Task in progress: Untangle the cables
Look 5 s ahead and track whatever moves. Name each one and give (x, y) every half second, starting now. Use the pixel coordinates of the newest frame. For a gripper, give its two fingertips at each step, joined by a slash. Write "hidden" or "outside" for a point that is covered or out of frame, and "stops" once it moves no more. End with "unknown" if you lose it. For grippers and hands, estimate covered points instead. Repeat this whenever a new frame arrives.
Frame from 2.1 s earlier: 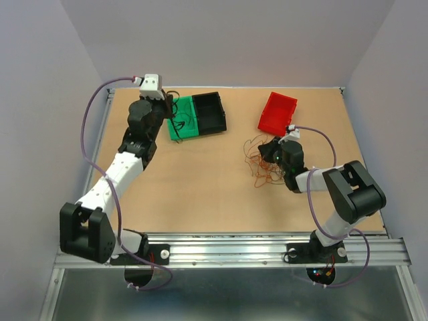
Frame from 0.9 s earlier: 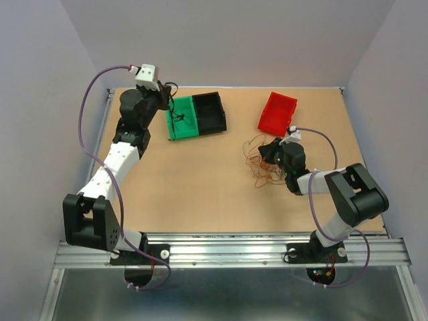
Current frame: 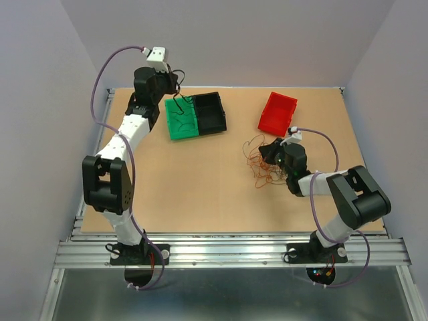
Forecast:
thick black cable: (180, 92) (176, 108) (181, 121) (182, 121) (182, 121) hidden (183, 121) (181, 120) hidden hidden (177, 121)
orange cable: (262, 165) (262, 165) (262, 165) (262, 165) (262, 165) (262, 165) (262, 165) (262, 165) (259, 167) (252, 168) (249, 170)
orange cable: (263, 168) (263, 168) (263, 168) (263, 168) (263, 168) (263, 168) (263, 168) (263, 168) (261, 169) (255, 170) (252, 172)
thin brown cable: (255, 154) (255, 154) (255, 154) (255, 154) (255, 154) (255, 154) (255, 154) (255, 155) (253, 156) (245, 159) (242, 162)
robot's left gripper: (175, 75)/(175, 75) (168, 91)/(168, 91) (175, 109)/(175, 109) (174, 113)/(184, 115) (167, 98)/(183, 103) (180, 115)/(192, 122) (177, 113)/(177, 113) (172, 113)/(177, 115) (167, 102)/(187, 109) (219, 109)/(236, 125) (231, 139)/(243, 159)
robot's right gripper: (260, 147)/(260, 147) (260, 147)/(260, 147) (260, 147)/(260, 147) (259, 148)/(259, 148) (258, 149)/(258, 149) (258, 149)/(258, 149) (258, 149)/(258, 149) (257, 150)/(257, 150) (250, 153)/(250, 153) (240, 151)/(240, 151) (247, 153)/(247, 153)

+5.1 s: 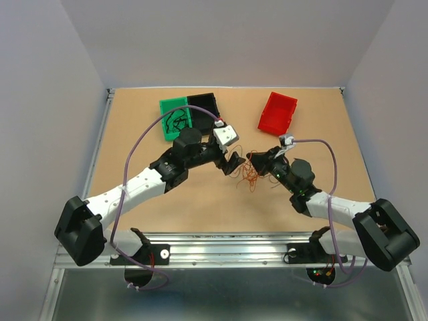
orange cable: (248, 171) (247, 171) (246, 170) (240, 151) (238, 132) (230, 115) (209, 108) (196, 101) (157, 109) (167, 126) (209, 145)
thin brown and orange cable tangle: (268, 173) (268, 173) (268, 173) (265, 173) (263, 171) (261, 169) (259, 164) (266, 160) (276, 159) (280, 159) (280, 159)
robot's left gripper: (233, 139)/(245, 159) (241, 150)/(251, 168) (243, 151)/(243, 151) (229, 121)/(229, 121) (223, 94)/(223, 94) (201, 66)/(201, 66) (168, 56)/(168, 56) (126, 53)/(126, 53) (110, 62)/(110, 62) (163, 77)/(163, 77) (206, 102)/(206, 102)
robot's right gripper: (247, 153)/(247, 153) (247, 154)/(247, 154) (246, 155)/(248, 154) (246, 155)/(247, 155) (240, 156)/(255, 155) (246, 153)/(264, 154) (257, 153)/(260, 153) (272, 152)/(272, 152) (286, 154)/(287, 155) (259, 150)/(274, 150) (226, 169)/(236, 156)

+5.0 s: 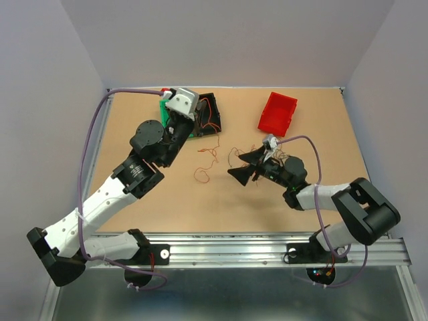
orange cable: (209, 144) (215, 150) (217, 147) (207, 125) (202, 103) (203, 100) (203, 110) (202, 109) (203, 110) (206, 111) (207, 113)
robot's left gripper: (205, 100)/(205, 100) (209, 104)/(209, 104) (203, 99)/(203, 99) (190, 85)/(190, 85) (181, 62)/(181, 62) (194, 71)/(194, 71) (196, 87)/(196, 87) (194, 98)/(194, 98) (193, 98)/(198, 99) (199, 100)/(199, 100) (200, 106)/(200, 106)
robot's right gripper: (228, 169)/(238, 156) (211, 162)/(219, 150) (214, 149)/(214, 149) (198, 112)/(198, 112) (196, 87)/(196, 87) (201, 82)/(201, 82) (201, 99)/(201, 99) (203, 103)/(203, 103) (206, 105)/(206, 105) (211, 108)/(211, 108) (207, 108)/(208, 108)

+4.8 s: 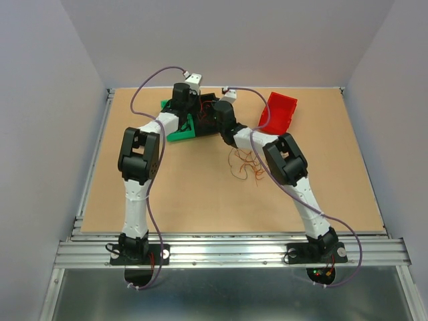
robot's left gripper: (200, 105)/(200, 105) (199, 106)/(199, 106) (199, 105)/(199, 105) (199, 106)/(199, 106) (199, 106)/(199, 106) (200, 106)/(200, 106) (197, 105)/(205, 106) (194, 101)/(205, 104) (190, 95)/(201, 97) (188, 100)/(198, 103) (186, 99)/(197, 102)
robot's right gripper: (209, 108)/(209, 108) (206, 111)/(212, 112) (211, 110)/(211, 110) (207, 108)/(207, 108) (207, 114)/(211, 114) (210, 107)/(218, 108) (211, 107)/(216, 107) (214, 115)/(217, 116) (212, 111)/(212, 111) (208, 118)/(208, 118) (208, 120)/(209, 120)

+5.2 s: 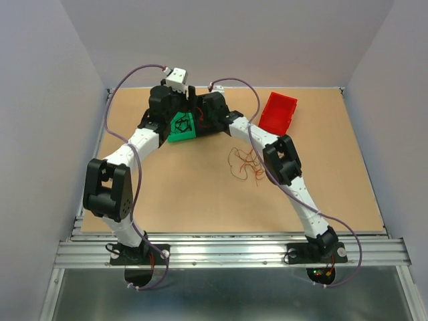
orange cable: (254, 165) (254, 165) (254, 165) (256, 165) (253, 161) (242, 149) (228, 137) (221, 133) (215, 110) (200, 54) (198, 71)
thin brown cable: (243, 163) (243, 163) (243, 163) (243, 165) (241, 164) (234, 159) (221, 157) (207, 162) (210, 168) (218, 183) (218, 183)
thin brown and orange cable tangle: hidden (280, 159) (280, 159) (280, 159) (279, 159) (270, 160) (254, 162) (237, 165) (237, 162) (237, 153) (255, 153)
robot's left gripper: (181, 92)/(197, 97) (187, 100)/(208, 108) (228, 140)/(242, 155) (245, 149)/(253, 159) (245, 157)/(245, 157) (236, 133)/(236, 133) (217, 121)/(217, 121) (217, 121)/(217, 121) (221, 96)/(221, 96) (182, 19)/(182, 19) (177, 30)/(177, 30)
robot's right gripper: (205, 118)/(212, 117) (215, 110)/(233, 109) (261, 134)/(281, 136) (277, 135)/(296, 140) (278, 138)/(292, 140) (253, 151)/(266, 149) (234, 145)/(245, 141) (221, 147)/(235, 136) (215, 152)/(223, 144) (225, 149)/(225, 149) (244, 144)/(244, 144)

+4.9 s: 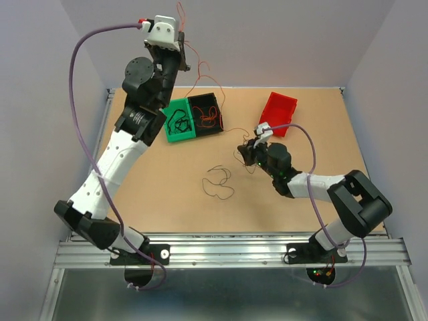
orange cable: (203, 72) (181, 67) (200, 96) (210, 112) (208, 117) (202, 118) stops
thin brown and orange cable tangle: (245, 152) (291, 155) (289, 157) (289, 157) (289, 157) (276, 159) (264, 162) (263, 162) (261, 161) (231, 135) (209, 132)
robot's left gripper: (180, 32)/(180, 32) (157, 41)/(157, 41) (188, 75)/(188, 75) (205, 99)/(205, 99) (203, 114)/(203, 114) (194, 114)/(210, 120) (232, 126)/(241, 144) (249, 148)/(253, 169) (252, 155)/(252, 155) (217, 113)/(217, 113) (201, 103)/(201, 103)
robot's right gripper: (238, 146)/(238, 146) (290, 142)/(290, 142) (290, 143)/(290, 143) (288, 142)/(288, 142) (289, 141)/(289, 141) (269, 146)/(269, 146) (253, 152)/(253, 152) (250, 152)/(250, 152) (249, 152)/(249, 152) (246, 148)/(249, 147) (241, 147)/(254, 145)

